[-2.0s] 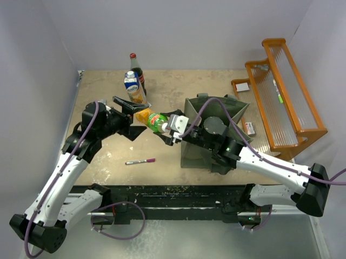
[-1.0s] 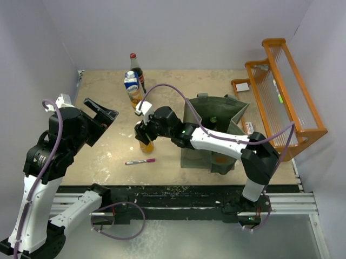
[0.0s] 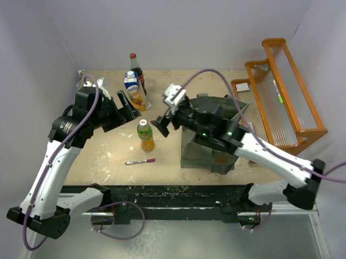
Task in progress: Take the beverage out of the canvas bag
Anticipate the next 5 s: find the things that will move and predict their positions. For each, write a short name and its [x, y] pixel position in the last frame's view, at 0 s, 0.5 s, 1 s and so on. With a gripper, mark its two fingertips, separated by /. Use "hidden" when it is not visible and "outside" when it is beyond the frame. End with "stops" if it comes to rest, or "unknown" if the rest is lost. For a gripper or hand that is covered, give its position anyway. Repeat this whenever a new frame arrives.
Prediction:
orange drink bottle with green label: [145, 137] [146, 137] [146, 137] [145, 137] [133, 133] [122, 120] [117, 105] [118, 100] [119, 99] stops
robot's left gripper: [123, 122]/[140, 114] [141, 123]/[160, 124] [137, 122]/[151, 123] [140, 125]/[147, 126] [128, 122]/[134, 122] [111, 106]/[117, 104] [105, 91]/[110, 89] [110, 88]/[116, 87] [108, 87]/[120, 84] [109, 87]/[124, 80] [157, 94]/[171, 90]
robot's right gripper: [153, 120]/[167, 100] [191, 118]/[212, 103] [199, 119]/[221, 106] [189, 116]/[210, 102] [188, 111]/[208, 96] [192, 114]/[212, 101] [198, 113]/[219, 100] [200, 111]/[222, 100] [200, 111]/[220, 99] [203, 114]/[225, 103] [207, 119]/[228, 110]

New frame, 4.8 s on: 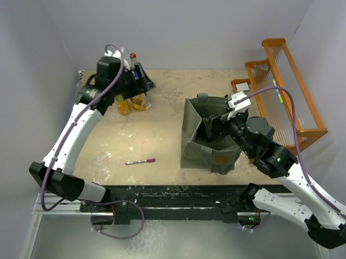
green glass bottle with yellow label: hidden [213, 127] hidden hidden hidden hidden hidden hidden [211, 131] [219, 116] [195, 103]
robot's left gripper: [141, 91]/[155, 85] [185, 102]/[199, 102] [218, 126]/[232, 133] [220, 124]/[233, 132] [215, 123]/[227, 129] [210, 121]/[222, 126] [209, 119]/[221, 124] [210, 119]/[217, 124] [212, 120]/[217, 123] [216, 102]/[222, 104] [182, 74]/[187, 73]
robot's right gripper: [205, 118]/[226, 108] [217, 119]/[238, 118] [239, 136]/[256, 144] [238, 135]/[257, 142] [243, 127]/[266, 130] [237, 129]/[243, 130] [243, 129]/[244, 130] [243, 129]/[244, 130] [244, 130]/[245, 130] [242, 130]/[245, 130] [240, 129]/[243, 130]

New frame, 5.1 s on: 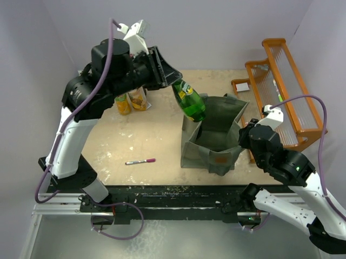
green glass bottle with yellow label: [188, 100] [154, 111] [141, 114] [136, 111] stops
robot's left gripper: [175, 75]/[180, 74] [147, 89]/[153, 89] [136, 101]/[141, 100] [131, 100]/[136, 99] [133, 100]/[138, 100] [128, 99]/[139, 97] [135, 91]/[150, 88] [181, 81]/[197, 84] [208, 102]/[221, 111] [215, 116]/[223, 125] [214, 117]/[222, 125]
robot's right gripper: [240, 129]/[243, 130] [239, 130]/[241, 130] [230, 133]/[233, 133] [232, 131]/[235, 131] [234, 129]/[238, 129] [231, 128]/[240, 128] [226, 127]/[249, 125] [219, 127]/[240, 123] [234, 127]/[234, 127] [237, 127]/[237, 127] [237, 126]/[237, 126]

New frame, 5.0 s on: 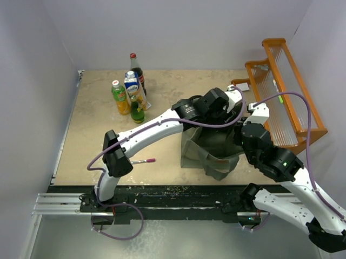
green glass bottle with red and white label: hidden hidden hidden hidden [196, 129] [196, 129] [196, 129] [197, 129] [199, 127] [202, 123] [196, 111]
robot's left gripper: [214, 117]/[222, 125] [211, 115]/[221, 126] [220, 117]/[228, 125] [201, 116]/[211, 124] [193, 111]/[206, 121] [193, 112]/[204, 121] [194, 116]/[203, 125] [198, 119]/[203, 123] [199, 116]/[203, 119] [201, 112]/[206, 115] [187, 96]/[193, 95]

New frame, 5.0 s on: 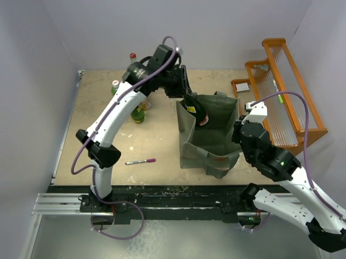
green glass bottle with red and white label: [195, 110] [189, 93] [169, 73] [147, 68] [139, 114] [127, 121] [121, 115] stops
robot's left gripper: [187, 95]/[192, 94] [175, 81]/[180, 77] [151, 61]/[154, 56] [126, 57]/[129, 52] [125, 101]/[130, 98] [115, 107]/[120, 105] [114, 104]/[119, 102] [115, 103]/[120, 102] [111, 106]/[126, 102] [112, 97]/[130, 93] [82, 83]/[106, 88]
robot's right gripper: [236, 124]/[236, 124] [232, 121]/[232, 121] [231, 120]/[232, 120] [230, 120]/[230, 120] [230, 119]/[230, 119] [230, 120]/[230, 120] [232, 120]/[232, 120] [232, 120]/[235, 120] [227, 121]/[239, 120] [226, 117]/[250, 117] [262, 109]/[287, 111]

